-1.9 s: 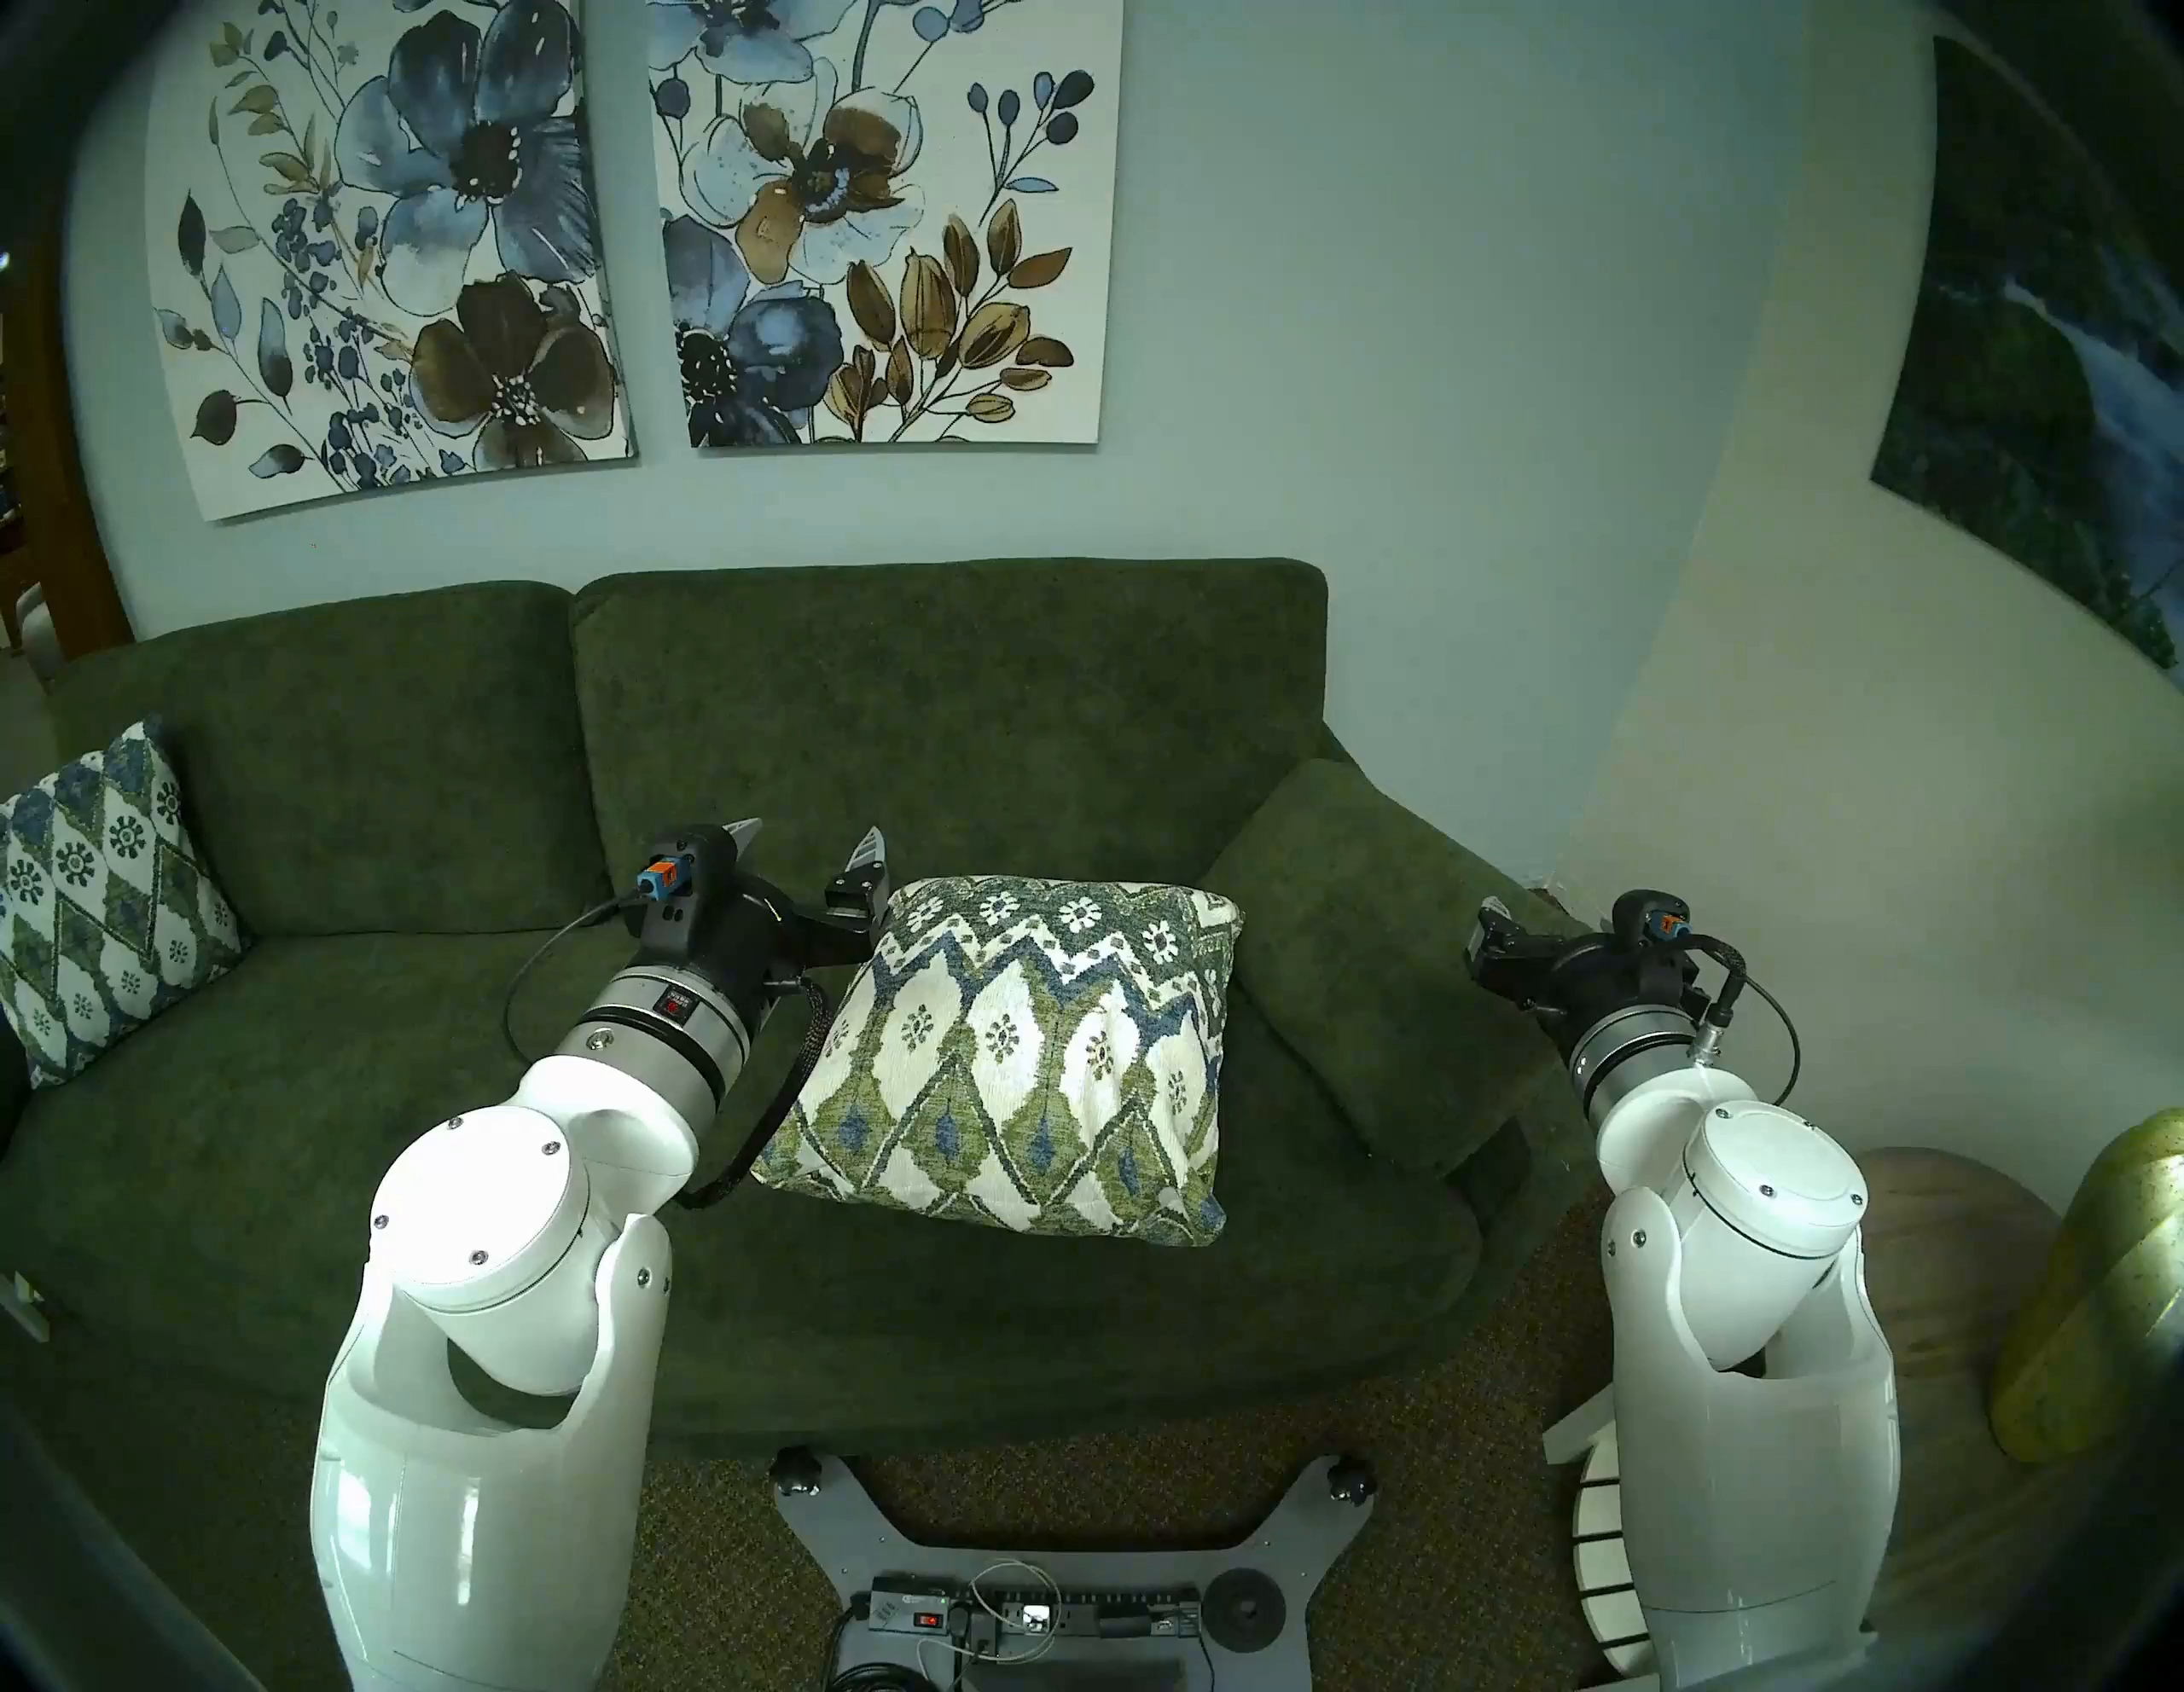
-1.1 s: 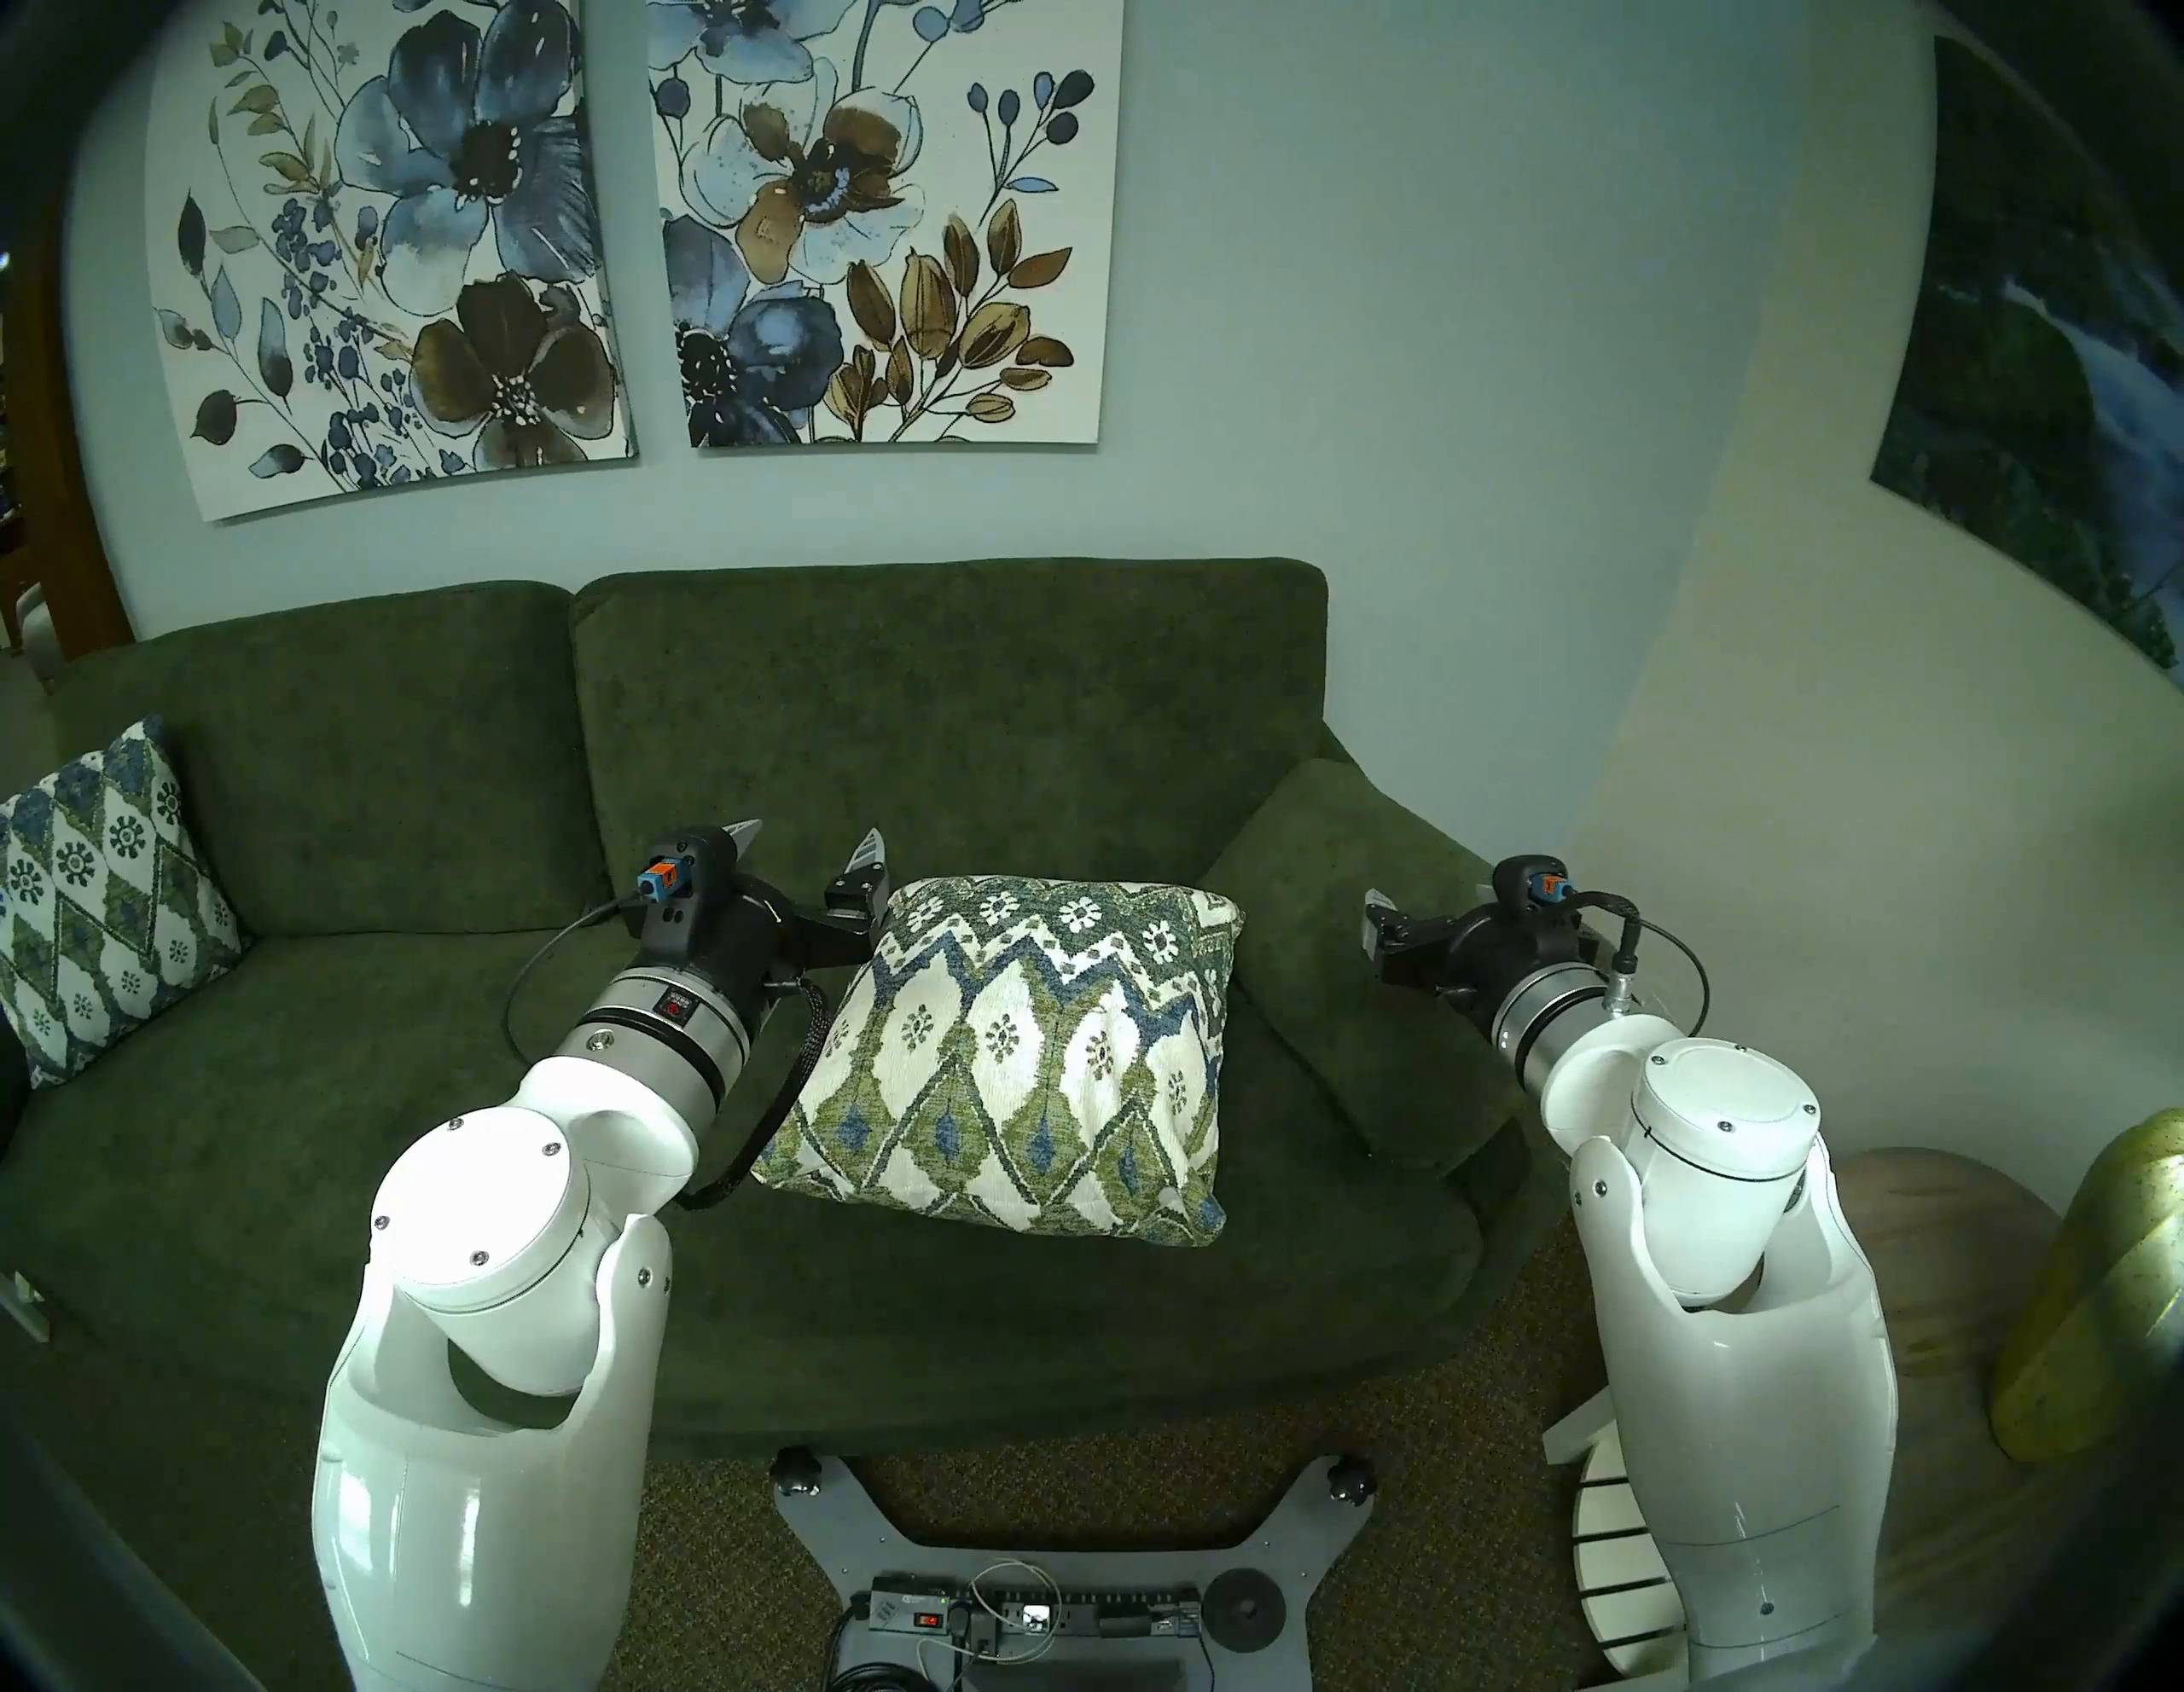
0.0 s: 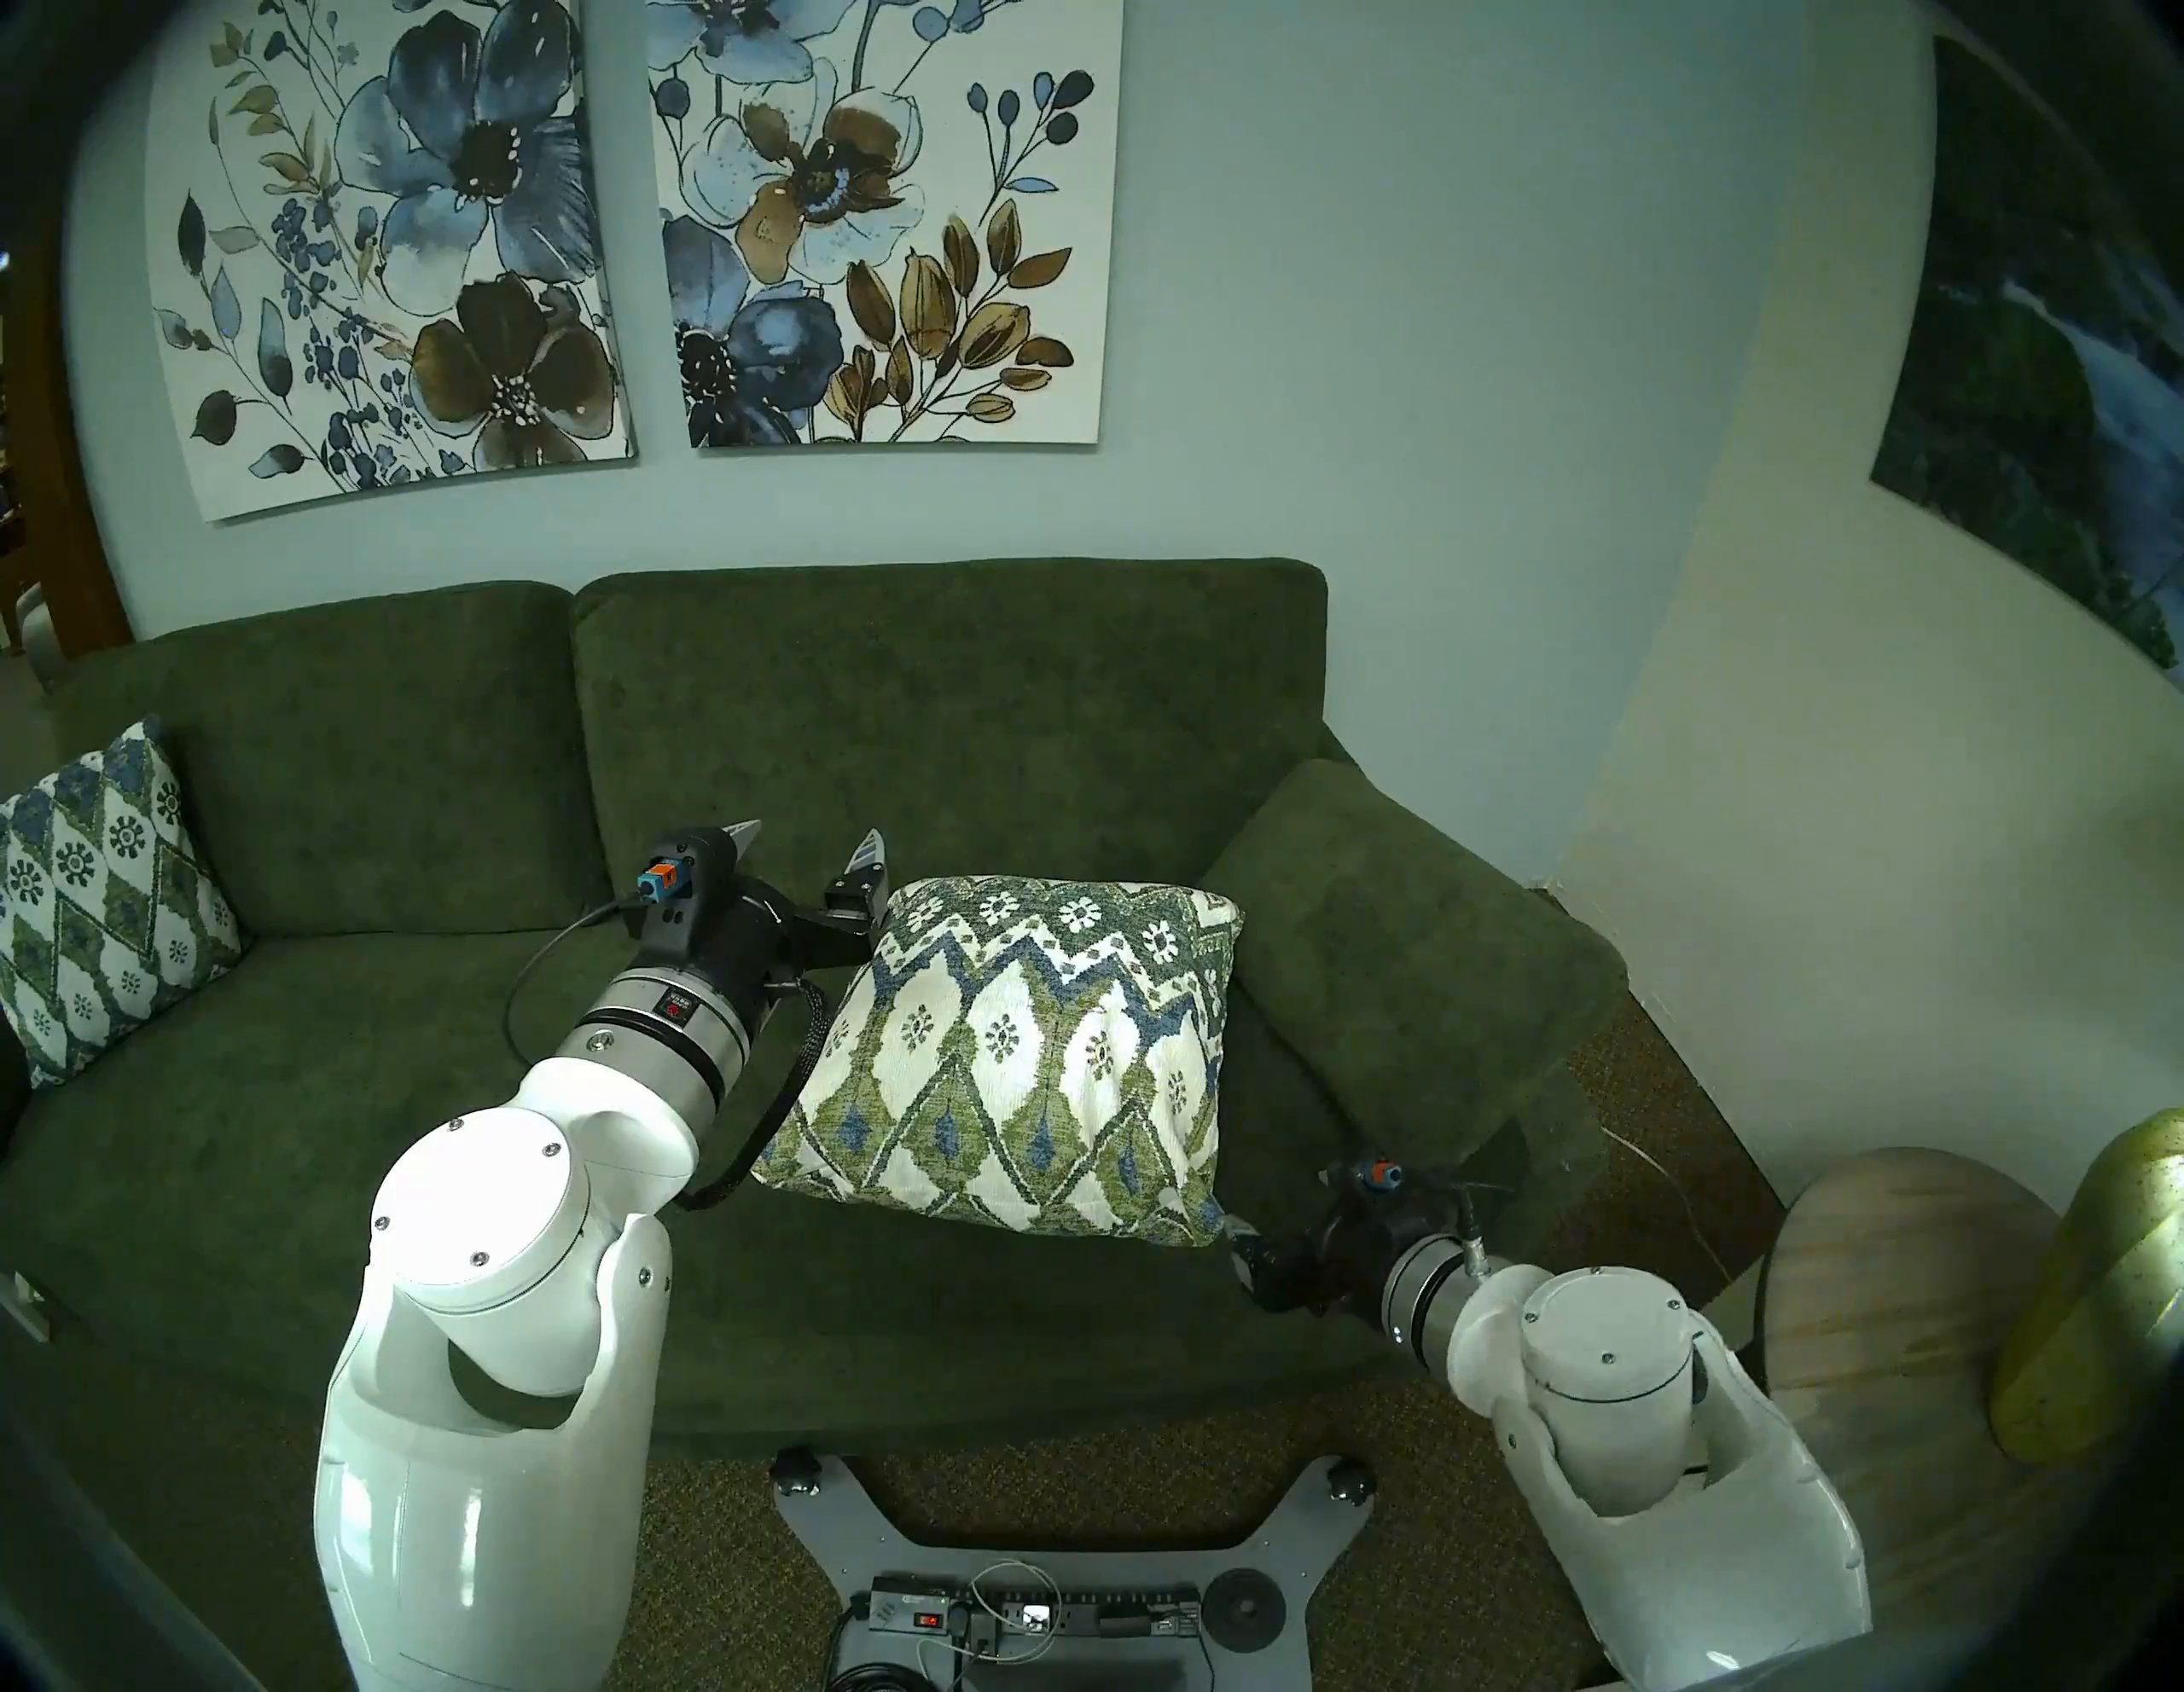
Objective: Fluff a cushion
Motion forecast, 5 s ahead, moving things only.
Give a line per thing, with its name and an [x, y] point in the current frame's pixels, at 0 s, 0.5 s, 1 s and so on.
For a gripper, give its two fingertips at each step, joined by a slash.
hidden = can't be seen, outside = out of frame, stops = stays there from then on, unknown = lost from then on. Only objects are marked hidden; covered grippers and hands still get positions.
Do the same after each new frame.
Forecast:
robot's right gripper: [1353, 1195]/[1264, 1239] [1294, 1226]/[1210, 1275] [1259, 1177]/[1179, 1224] [1238, 1199]/[1158, 1245] [1231, 1178]/[1155, 1219] [1206, 1207]/[1133, 1248] [1177, 1148]/[1176, 1149] [1188, 1167]/[1186, 1168] [1249, 1120]/[1247, 1121] stops

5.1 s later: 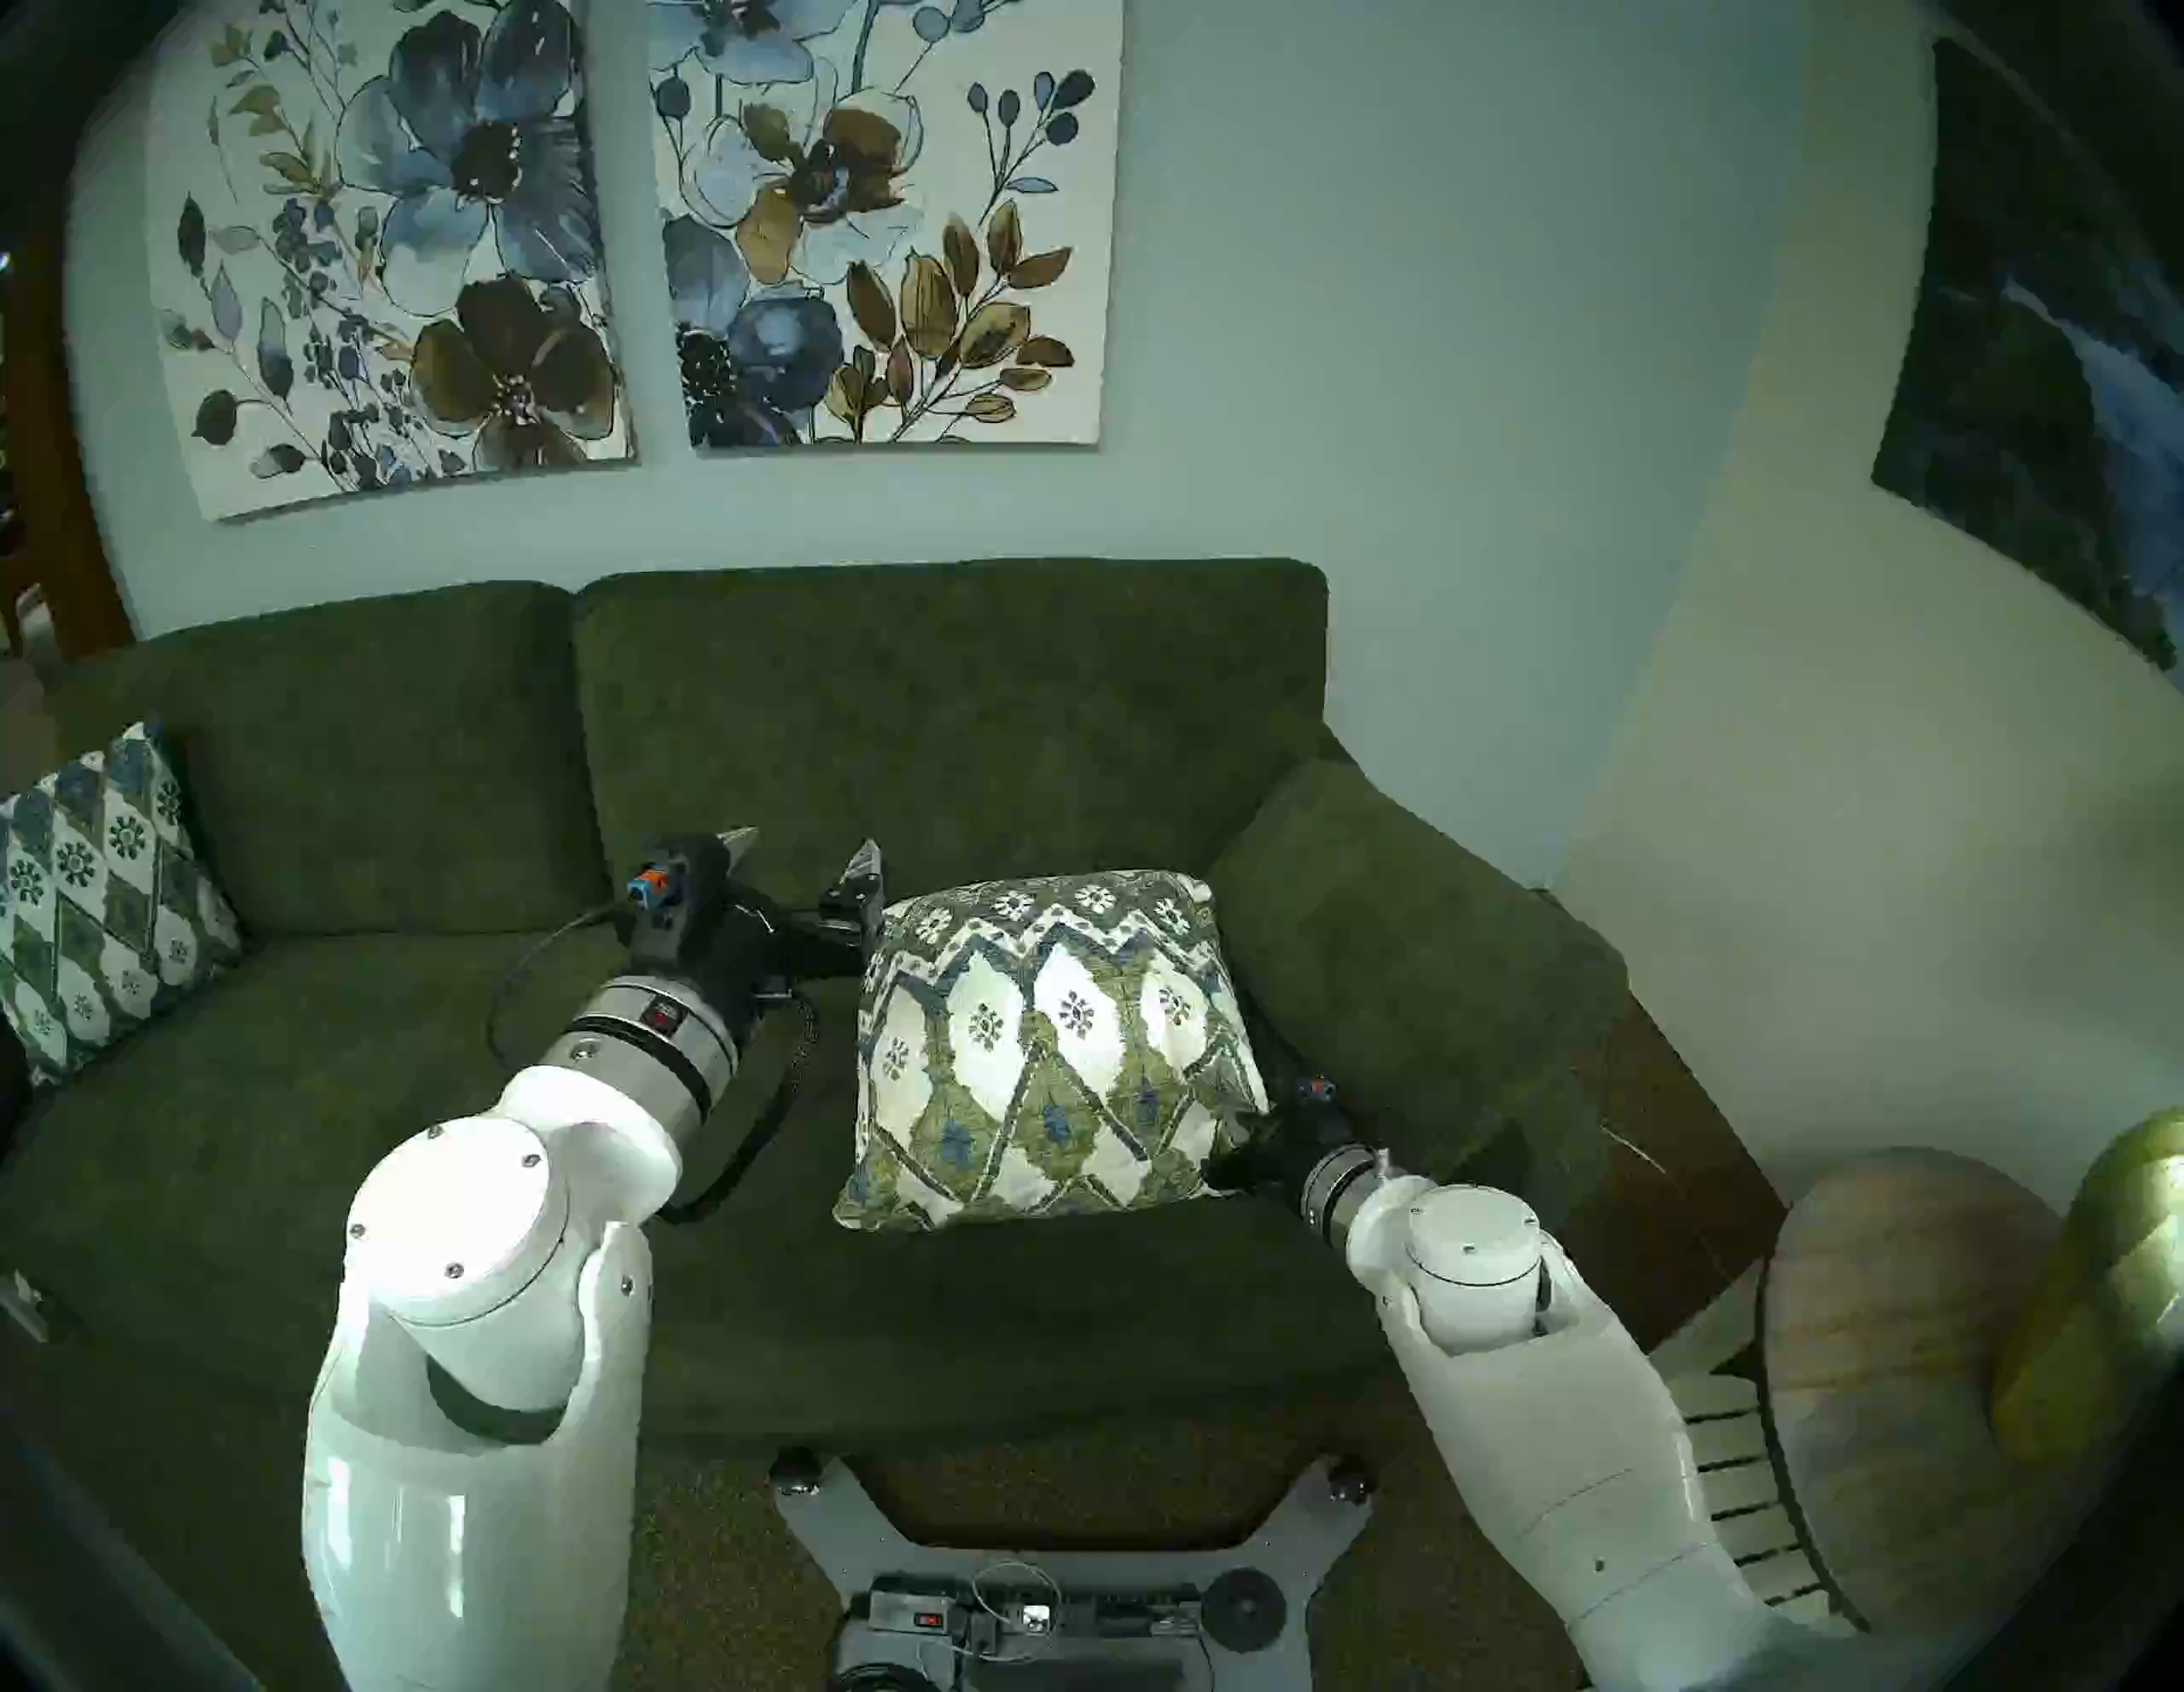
green and white patterned cushion: [1048, 1047] [1048, 1047] [1048, 1047] [1048, 1047] [1048, 1047] [1048, 1051] [1049, 1051] [1052, 1047] [1059, 1026] [1071, 972] [1051, 836]
robot's left gripper: [722, 860]/[841, 872] [775, 1014]/[891, 1031] [769, 1191]/[877, 1215] [826, 1171]/[925, 1207] [843, 1164]/[931, 1205] [842, 1149]/[923, 1192] [842, 1122]/[921, 1168] [880, 1159]/[883, 1161] [902, 1139]/[905, 1140] [888, 1005]/[891, 1006] [832, 799]/[836, 800]
robot's right gripper: [1253, 1124]/[1251, 1124] [1254, 1125]/[1252, 1125] [1254, 1125]/[1253, 1125] [1255, 1125]/[1253, 1126] [1255, 1125]/[1253, 1126] [1254, 1126]/[1251, 1126] [1250, 1126]/[1248, 1127] [1249, 1126]/[1247, 1126] [1246, 1141]/[1244, 1141] [1272, 966]/[1270, 967] [1271, 788]/[1268, 788]

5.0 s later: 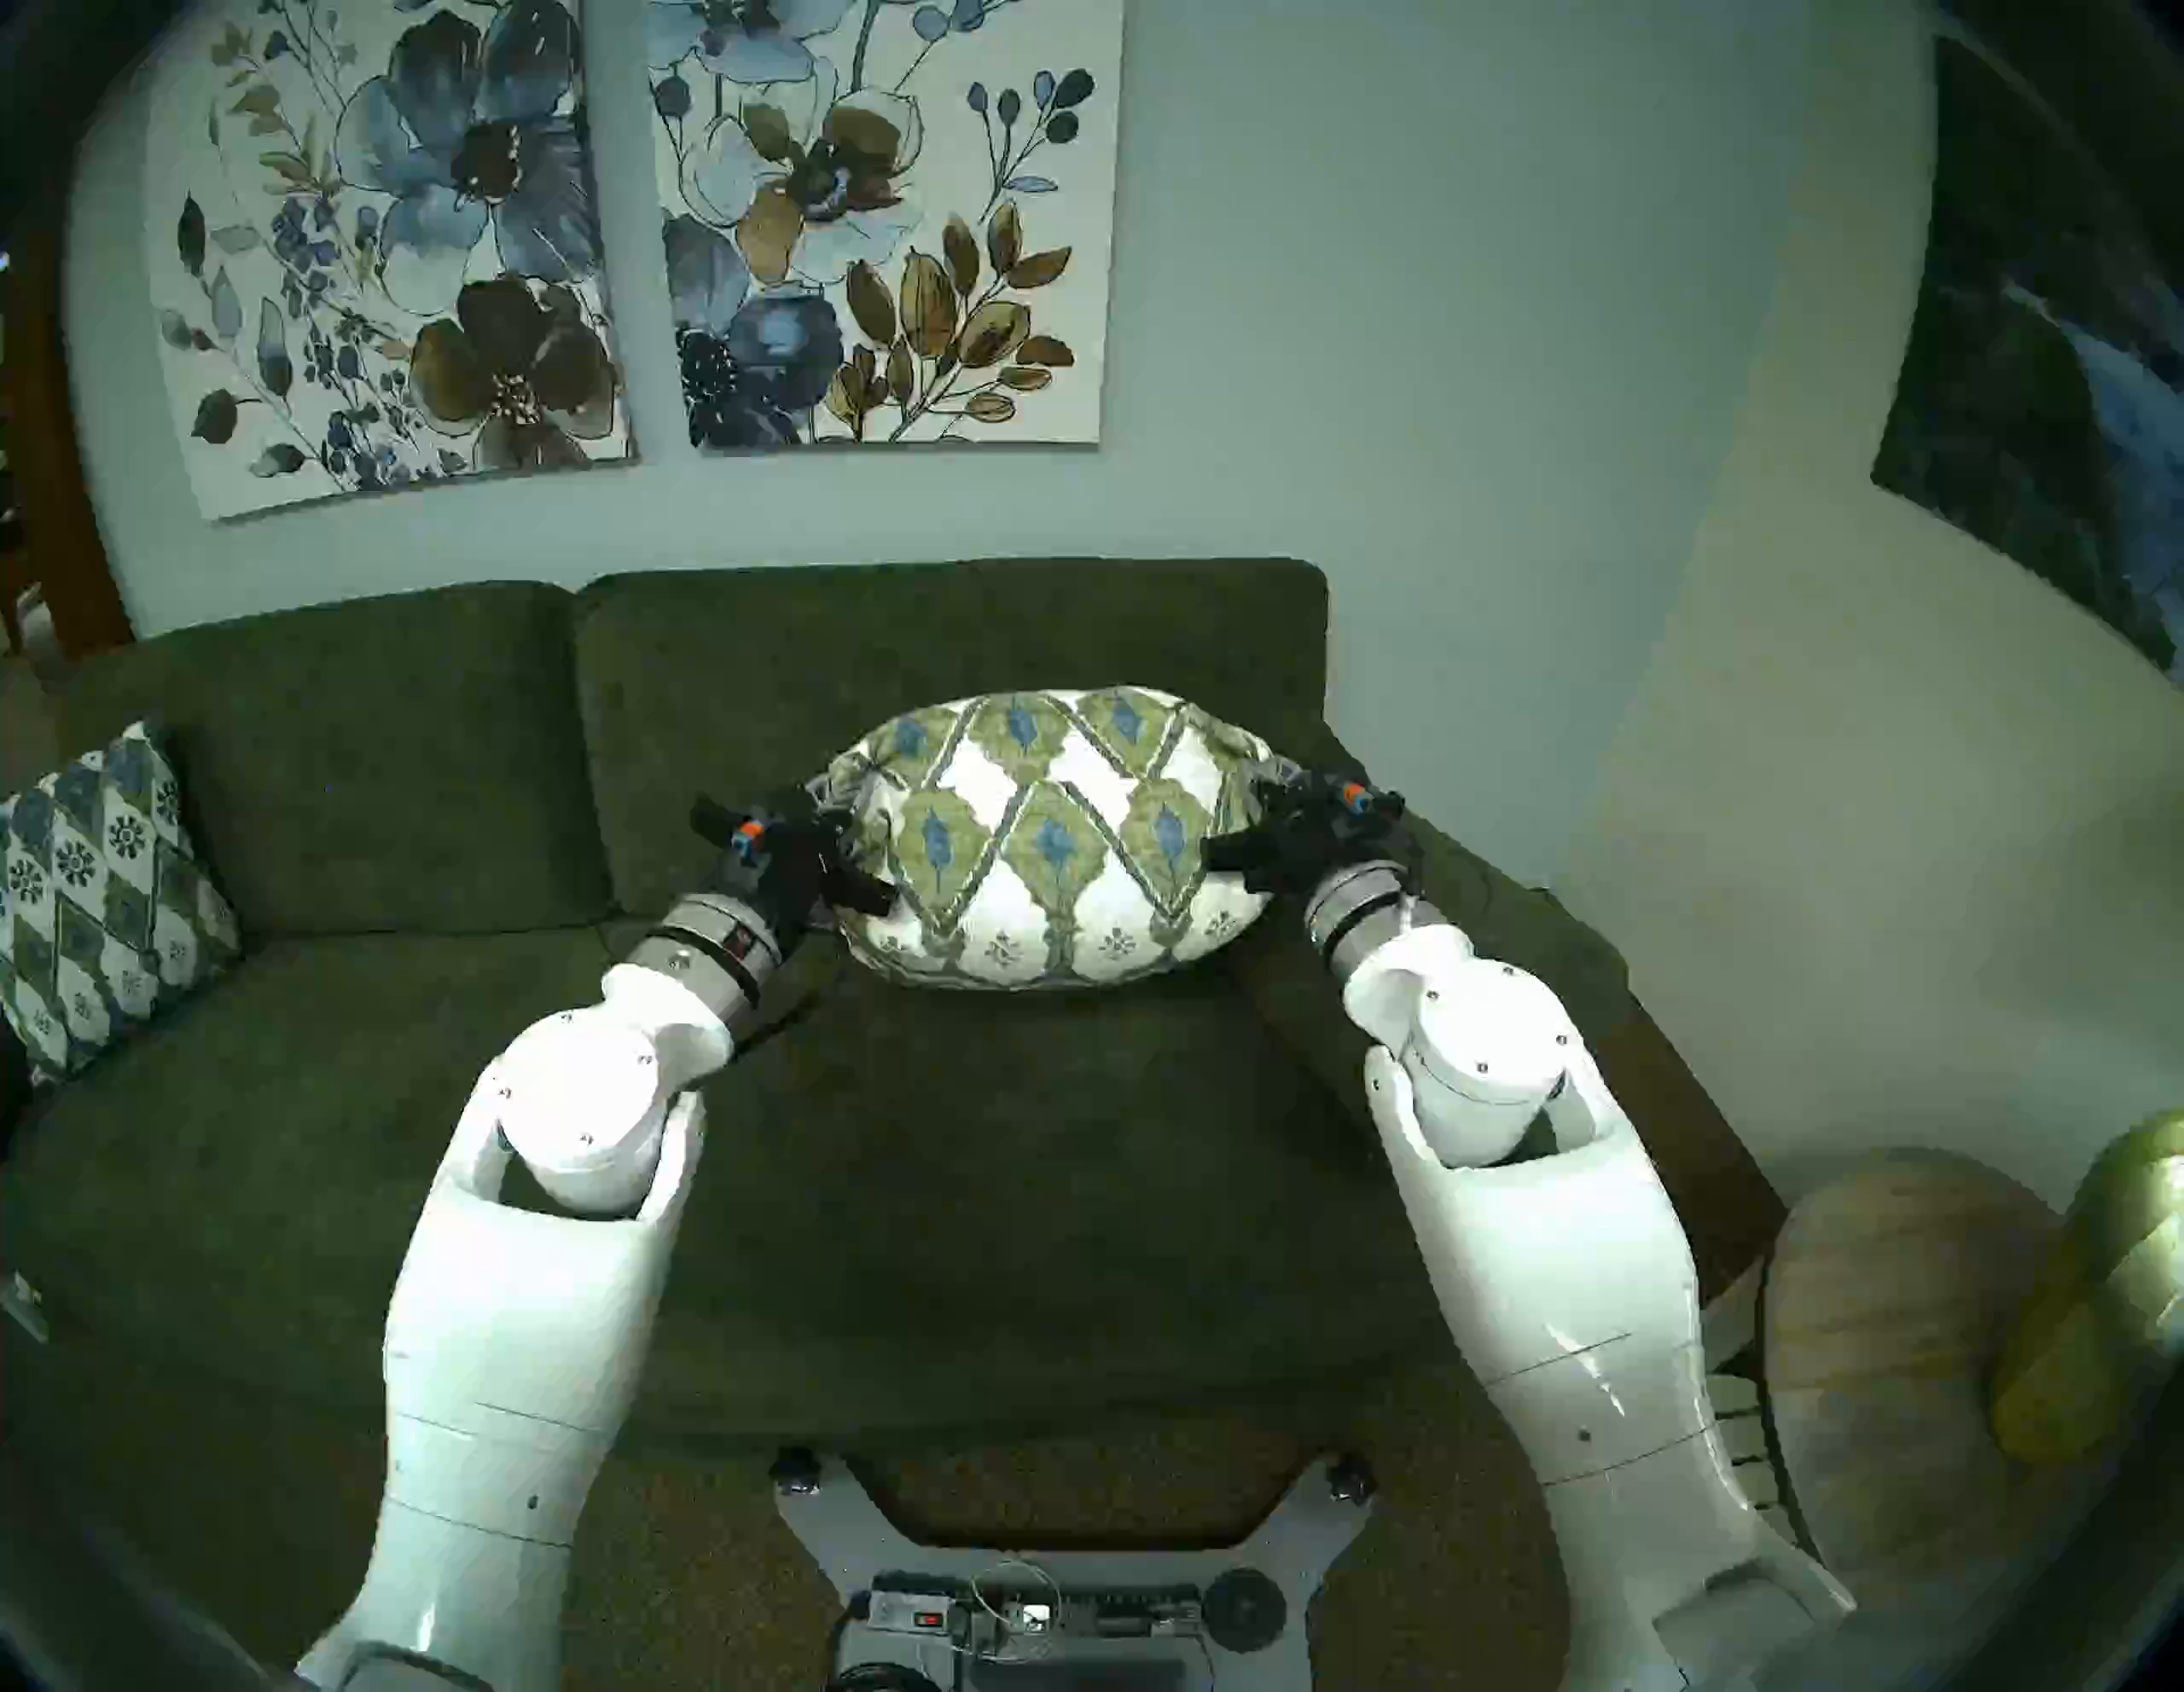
green and white patterned cushion: [1051, 836] [1014, 706] [979, 846] [1006, 977] [1027, 1066] [1026, 976] [1024, 816] [1038, 694] [1108, 821] [1111, 943] [1106, 1021]
robot's left gripper: [832, 799]/[836, 800] [786, 663]/[790, 665] [790, 777]/[794, 779] [903, 1043]/[905, 1045] [924, 1183]/[928, 1183] [893, 991]/[896, 992] [834, 764]/[838, 765] [821, 587]/[825, 588] [929, 723]/[932, 724] [988, 1107]/[991, 1108] [992, 1227]/[995, 1228]
robot's right gripper: [1271, 788]/[1268, 788] [1250, 654]/[1248, 655] [1164, 785]/[1161, 786] [1215, 1039]/[1213, 1040] [1229, 1170]/[1227, 1171] [1222, 989]/[1219, 989] [1215, 767]/[1213, 767] [1238, 589]/[1236, 590] [1299, 721]/[1297, 721] [1285, 1058]/[1283, 1059] [1282, 1158]/[1280, 1158]

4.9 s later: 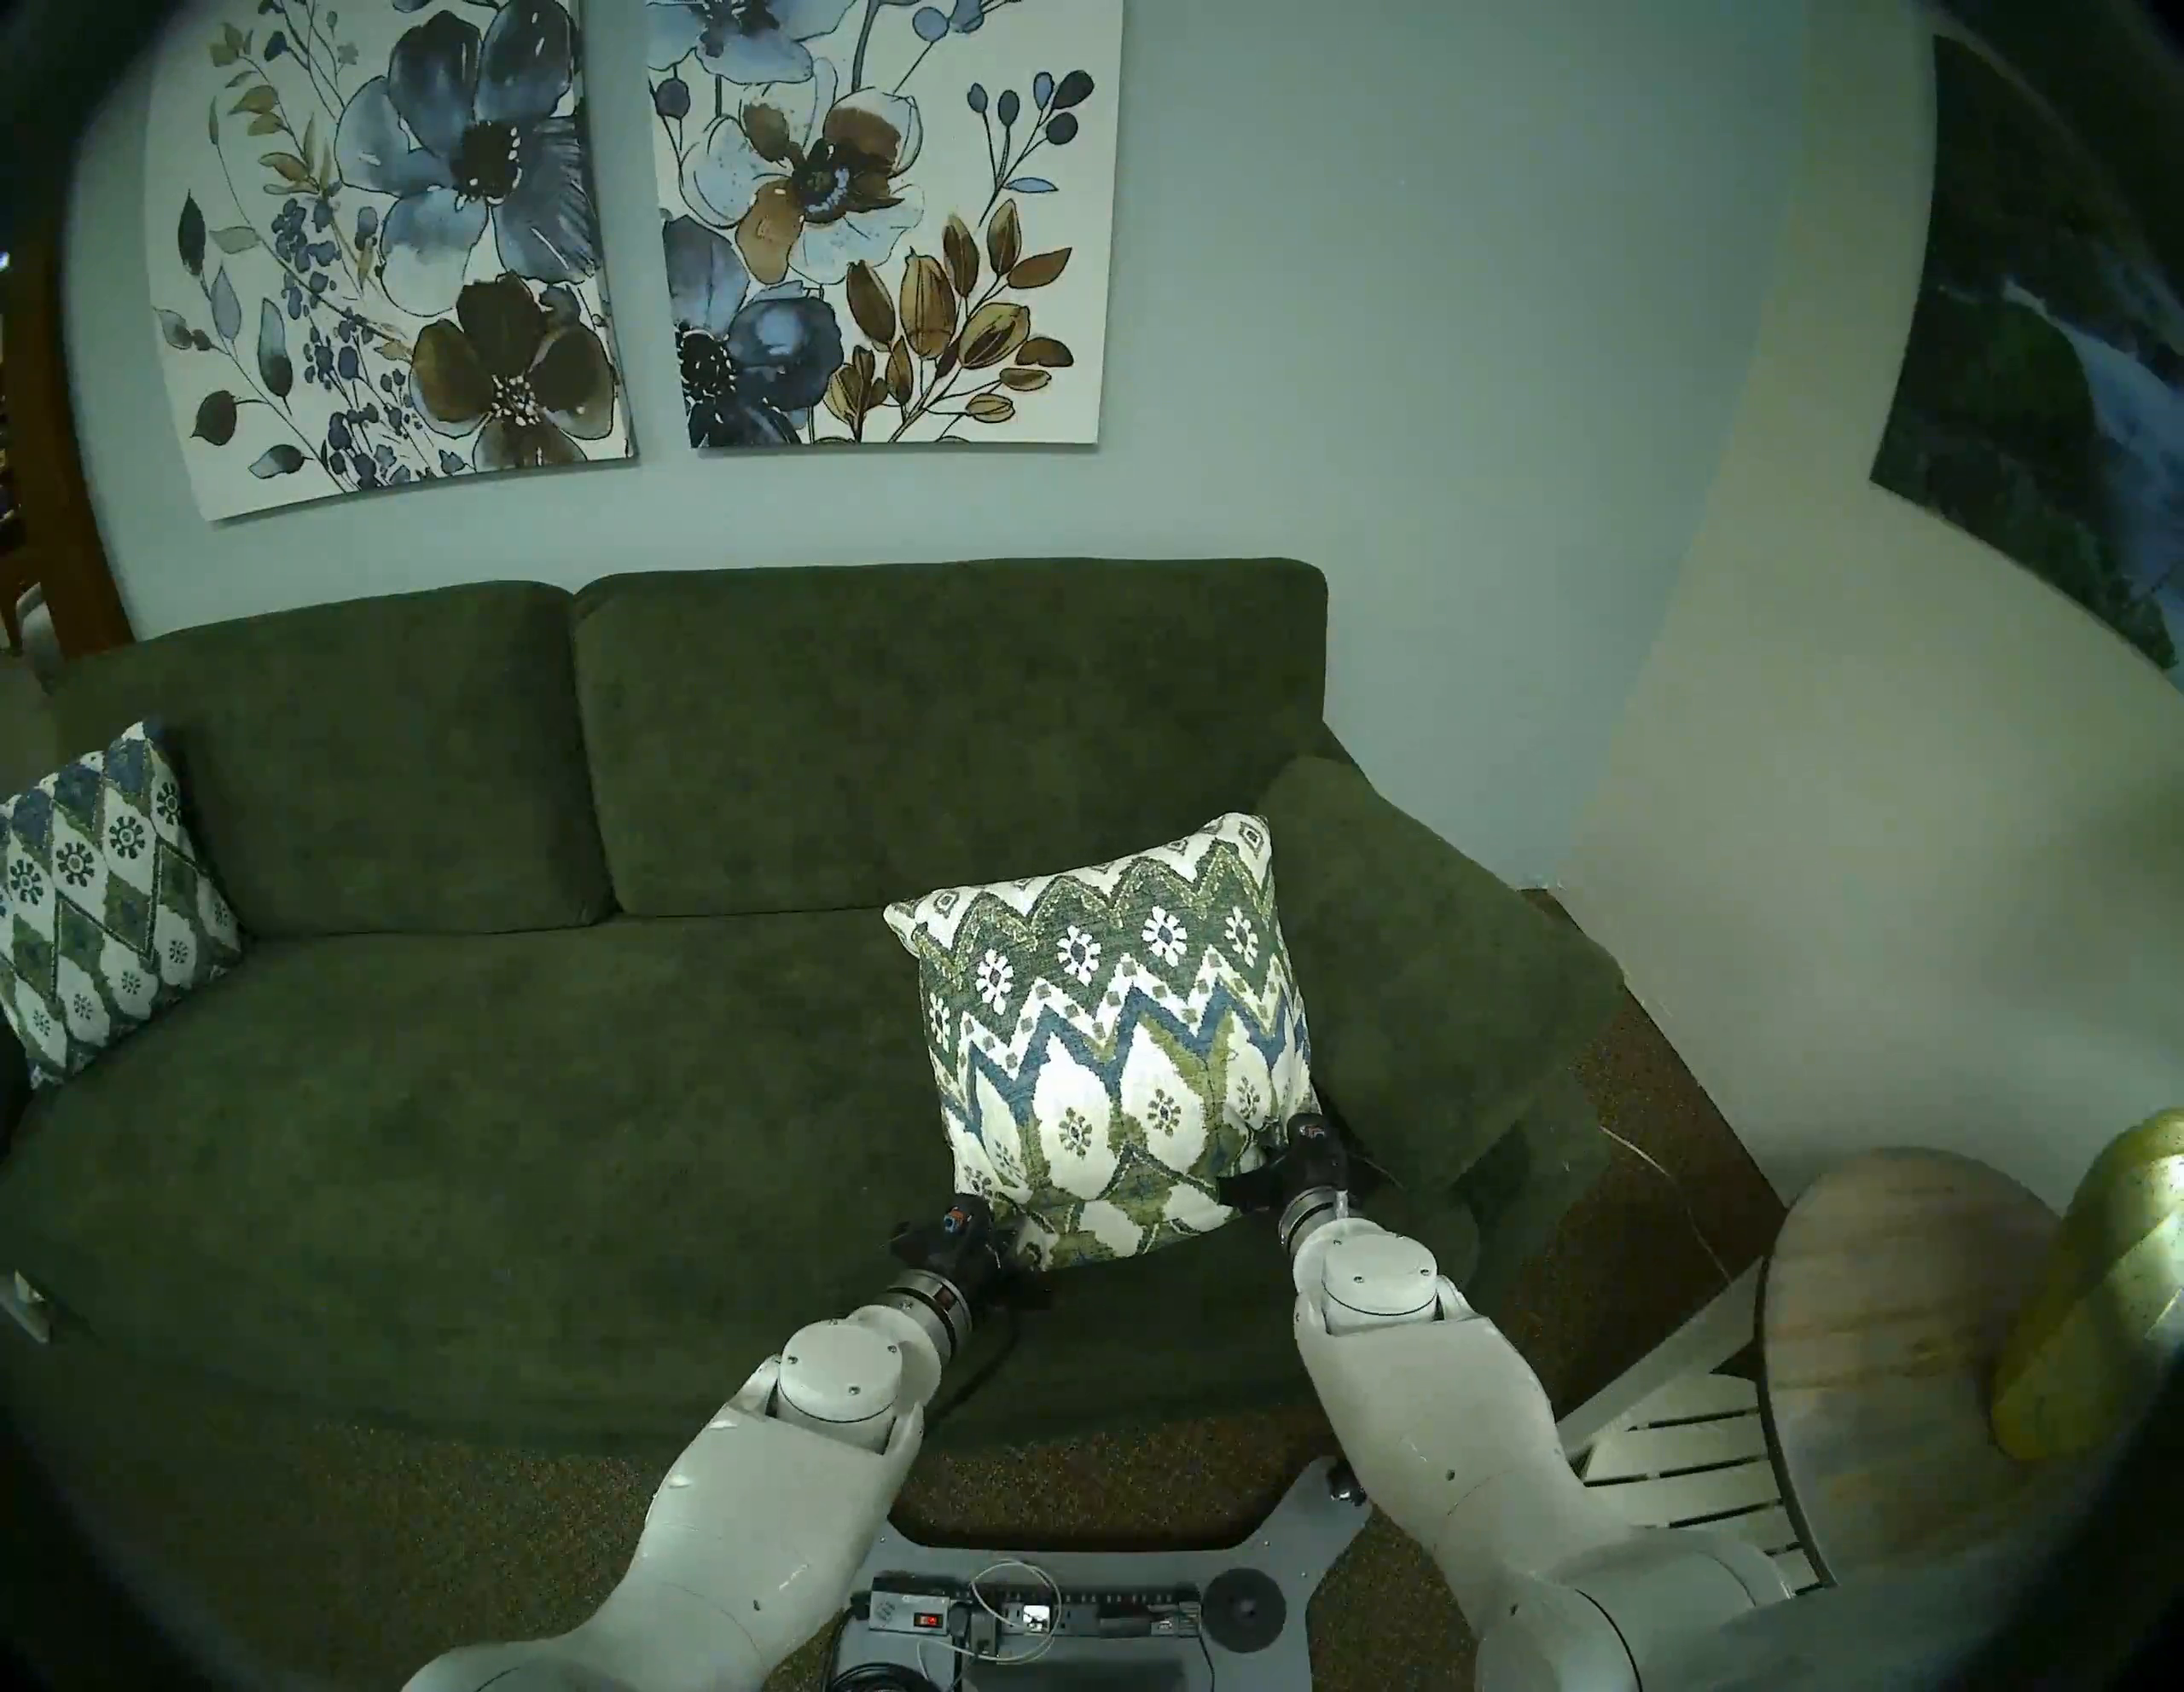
green and white patterned cushion: [1109, 1040] [1094, 942] [1077, 822] [1074, 715] [1084, 860] [1082, 1006] [1076, 1072] [1072, 1073] [1062, 1060] [1045, 1037] [1047, 1035]
robot's left gripper: [999, 1231]/[1002, 1232] [963, 1059]/[966, 1060] [896, 821]/[899, 822] [870, 633]/[874, 634] [897, 682]/[901, 684] [928, 1028]/[932, 1029] [928, 1235]/[931, 1237] [923, 1227]/[926, 1228] [836, 1206]/[921, 1227] [813, 1187]/[900, 1206] [809, 1185]/[896, 1202]
robot's right gripper: [1281, 1164]/[1279, 1164] [1259, 1004]/[1256, 1004] [1254, 794]/[1252, 794] [1277, 608]/[1275, 608] [1286, 681]/[1283, 681] [1270, 1038]/[1267, 1038] [1263, 1177]/[1260, 1177] [1257, 1159]/[1254, 1159] [1320, 1105]/[1240, 1112] [1248, 1047]/[1160, 1068] [1240, 1081]/[1150, 1108]

